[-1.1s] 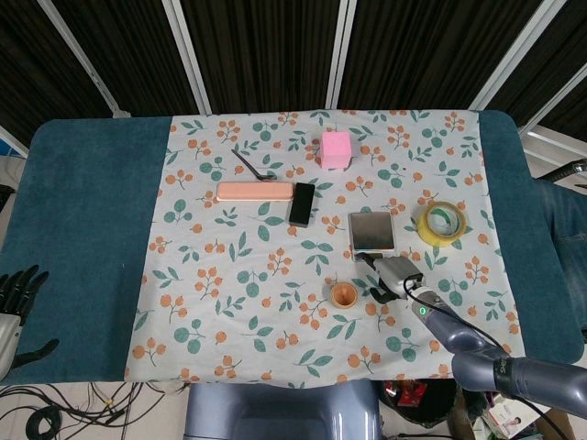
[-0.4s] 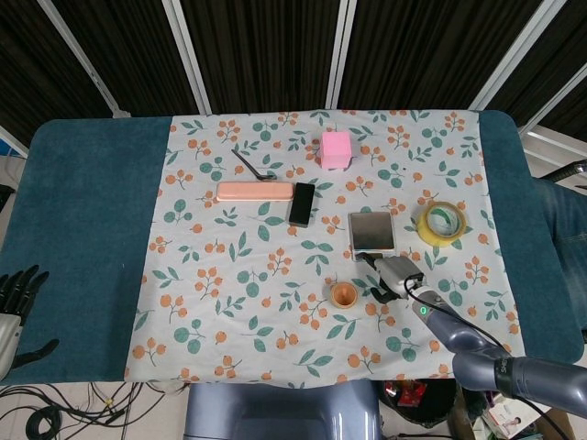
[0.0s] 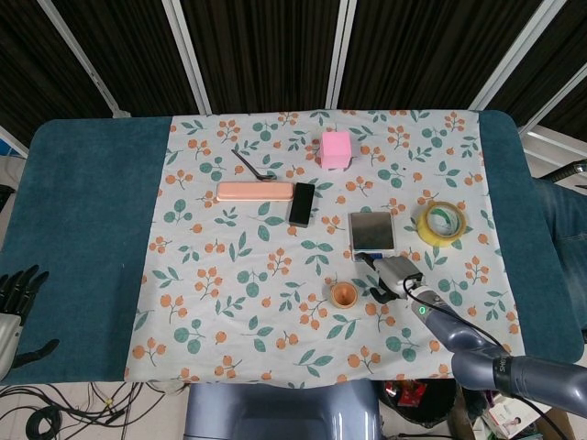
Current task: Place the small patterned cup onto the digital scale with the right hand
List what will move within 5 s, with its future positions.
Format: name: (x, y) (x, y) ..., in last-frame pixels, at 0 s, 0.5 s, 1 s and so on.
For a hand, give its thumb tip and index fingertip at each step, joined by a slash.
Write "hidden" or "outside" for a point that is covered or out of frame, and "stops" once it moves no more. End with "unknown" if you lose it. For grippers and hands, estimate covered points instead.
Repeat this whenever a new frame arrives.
small orange patterned cup: (344, 295) (344, 295) (344, 295) (344, 295) (344, 295) (344, 295) (347, 284) (371, 242) (379, 228) stops
right robot hand: (371, 289)/(357, 257) (371, 289)/(357, 257) (371, 283)/(357, 258) (374, 292)/(355, 249) (357, 311)/(336, 261) (343, 310)/(323, 270) (343, 297)/(332, 273) (364, 255)/(358, 232) (372, 240)/(368, 212) (372, 243)/(368, 197) (394, 255)/(393, 199)

